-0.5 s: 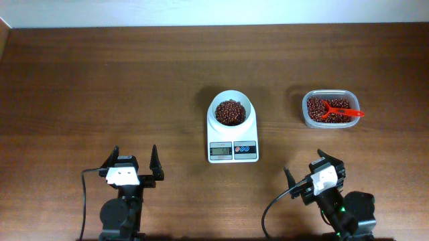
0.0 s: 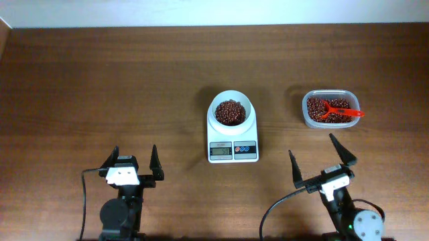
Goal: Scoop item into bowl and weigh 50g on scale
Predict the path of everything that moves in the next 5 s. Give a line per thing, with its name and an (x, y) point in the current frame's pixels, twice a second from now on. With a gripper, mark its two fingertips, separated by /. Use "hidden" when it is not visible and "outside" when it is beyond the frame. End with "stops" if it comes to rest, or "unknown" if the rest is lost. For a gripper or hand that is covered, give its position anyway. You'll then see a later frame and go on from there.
robot's right gripper: (292, 151)/(330, 135) (292, 151)/(330, 135) (287, 157)/(320, 141) (288, 155)/(323, 138) (287, 158)/(320, 141) (287, 158)/(320, 141) (290, 155)/(324, 141) (308, 146)/(344, 144) stops

